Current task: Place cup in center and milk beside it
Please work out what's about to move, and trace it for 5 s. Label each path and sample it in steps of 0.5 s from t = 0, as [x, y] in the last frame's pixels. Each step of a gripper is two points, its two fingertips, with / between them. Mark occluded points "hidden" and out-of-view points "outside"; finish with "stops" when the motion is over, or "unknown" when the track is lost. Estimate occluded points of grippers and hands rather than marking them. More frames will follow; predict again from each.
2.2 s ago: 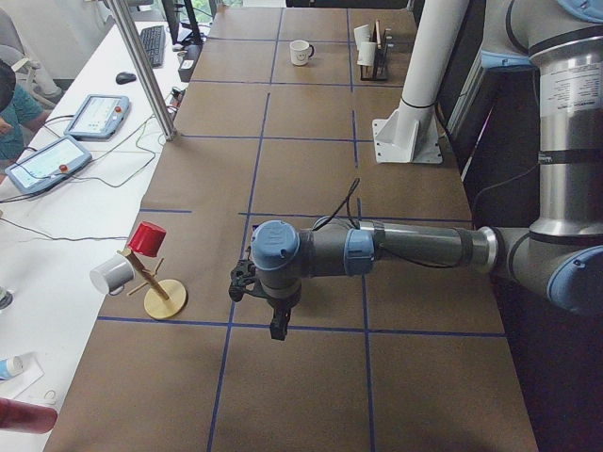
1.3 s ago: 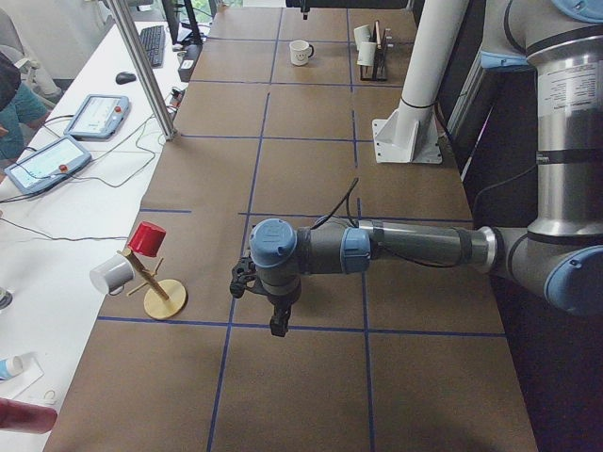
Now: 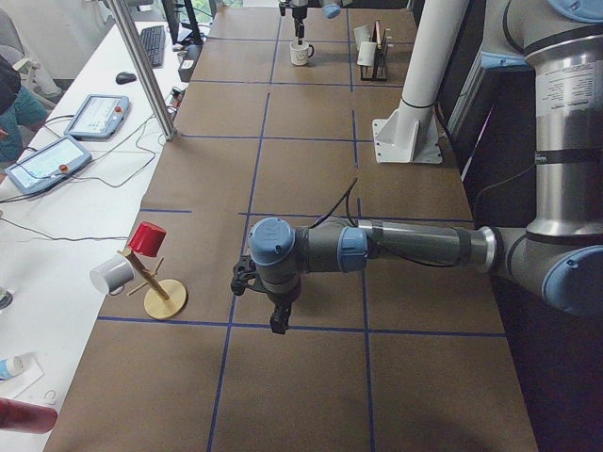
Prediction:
white mug with dark handle: [301, 53] [300, 53] [300, 54] [300, 55] [289, 69] [279, 85] [273, 104] [275, 119] stops
robot's left gripper: [285, 327]/[294, 294] [285, 327]/[294, 294] [285, 327]/[294, 294] [285, 327]/[294, 294] [285, 327]/[294, 293] [285, 327]/[294, 293] [284, 327]/[294, 293] [285, 326]/[294, 293] [285, 324]/[294, 291] [284, 321]/[294, 288] [273, 310]/[285, 278]
robot's right gripper: [302, 46]/[299, 39] [303, 51]/[300, 43] [301, 56]/[299, 50] [299, 55]/[299, 55] [291, 55]/[291, 55] [277, 74]/[277, 74] [276, 106]/[276, 105] [280, 118]/[280, 118] [280, 121]/[282, 119] [267, 111]/[273, 101] [255, 72]/[260, 62]

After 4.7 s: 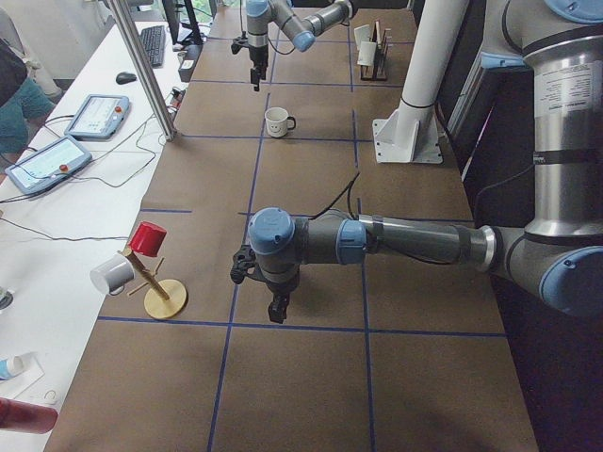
blue and white milk carton: hidden [267, 248] [267, 248] [267, 248] [267, 248] [267, 248] [267, 248] [265, 243] [258, 229] [254, 192] [256, 162]
robot's left gripper: [283, 317]/[293, 284] [264, 303]/[277, 272] [247, 296]/[260, 264] [240, 281]/[254, 251] [239, 249]/[248, 220] [249, 241]/[254, 214] [258, 249]/[263, 223] [264, 254]/[269, 229] [259, 236]/[262, 225] [245, 183]/[247, 173] [257, 130]/[257, 123]
robot's right gripper: [259, 95]/[266, 85] [255, 50]/[258, 40] [277, 14]/[276, 6] [308, 6]/outside [312, 6]/outside stops

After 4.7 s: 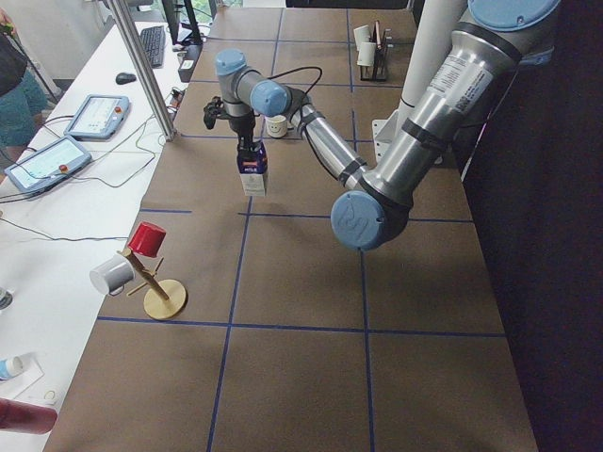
blue and white milk carton: [253, 169] [260, 155] [267, 142] [275, 129] stops
robot's left gripper: [252, 155]/[253, 146] [263, 119]/[264, 112] [273, 121]/[274, 114] [270, 123]/[272, 110] [256, 115]/[260, 100] [235, 165]/[244, 146] [233, 257]/[249, 231] [267, 320]/[280, 289] [275, 332]/[284, 298] stops

